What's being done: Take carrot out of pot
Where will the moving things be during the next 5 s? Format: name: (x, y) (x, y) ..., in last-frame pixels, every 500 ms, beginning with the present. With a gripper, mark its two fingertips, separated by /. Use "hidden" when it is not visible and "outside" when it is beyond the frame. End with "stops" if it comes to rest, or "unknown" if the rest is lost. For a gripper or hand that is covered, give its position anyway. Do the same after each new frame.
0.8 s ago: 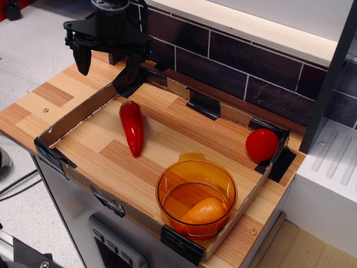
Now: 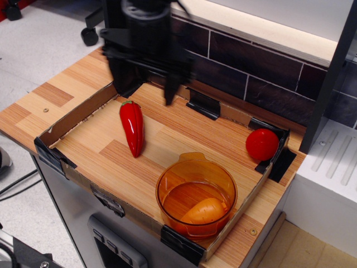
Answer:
orange toy carrot: (204, 213) (204, 213) (204, 213) (204, 213) (195, 208) (192, 207) (189, 201) (187, 187) (169, 146) (122, 130) (105, 158)
black robot gripper: (121, 92)/(168, 104) (143, 127)/(181, 153) (159, 155)/(192, 190) (168, 170)/(200, 207) (173, 184)/(205, 222) (175, 194)/(203, 224) (176, 195)/(202, 219) (176, 180)/(201, 204) (157, 140)/(181, 160) (111, 124)/(134, 141) (95, 153)/(115, 172)

